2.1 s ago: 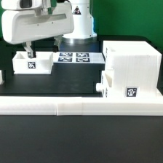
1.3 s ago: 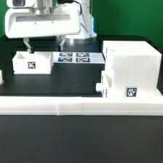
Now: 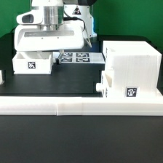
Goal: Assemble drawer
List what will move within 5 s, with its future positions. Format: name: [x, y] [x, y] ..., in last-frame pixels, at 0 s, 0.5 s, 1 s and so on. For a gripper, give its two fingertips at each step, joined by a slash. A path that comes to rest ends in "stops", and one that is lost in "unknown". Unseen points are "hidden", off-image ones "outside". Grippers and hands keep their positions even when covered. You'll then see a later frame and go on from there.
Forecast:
small white drawer with knob: [33, 62] [35, 63] [39, 62] [47, 60] [49, 62] [58, 64] [67, 67] [75, 70] [80, 71] [85, 72] [85, 71]
gripper: [45, 65]/[55, 64] [49, 65]/[51, 64] [53, 62]/[54, 62] [62, 59]/[64, 58] [62, 60]/[63, 60] [64, 61]/[65, 60] [63, 61]/[64, 61] [79, 66]/[79, 65] [79, 68]/[79, 67] [79, 68]/[79, 68] [79, 66]/[79, 65]

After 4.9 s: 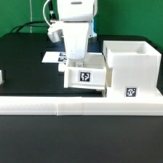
small white drawer with knob: [85, 71] [84, 71] [84, 69] [85, 69] [89, 69] [90, 70] [90, 70] [90, 70] [91, 70] stops
gripper: [79, 67]/[79, 66] [79, 67]/[79, 66] [78, 65]/[78, 64] [79, 66]/[79, 65] [83, 65]/[83, 65] [84, 66]/[84, 66] [83, 67]/[83, 66] [83, 67]/[83, 67] [82, 67]/[82, 67] [83, 67]/[82, 67] [79, 67]/[79, 67]

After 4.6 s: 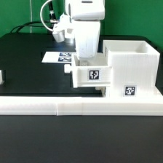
small white drawer with knob: [92, 70] [92, 70] [92, 70] [93, 71] [93, 71] [94, 71] [94, 71] [94, 71] [94, 71] [98, 71] [116, 71]
gripper: [82, 67]/[82, 67] [79, 67]/[79, 67] [86, 68]/[86, 67] [86, 68]/[86, 68] [88, 68]/[88, 68] [87, 69]/[87, 67] [83, 59]/[83, 51] [68, 56]/[68, 48] [58, 63]/[56, 54] [63, 69]/[61, 59] [83, 70]/[82, 59]

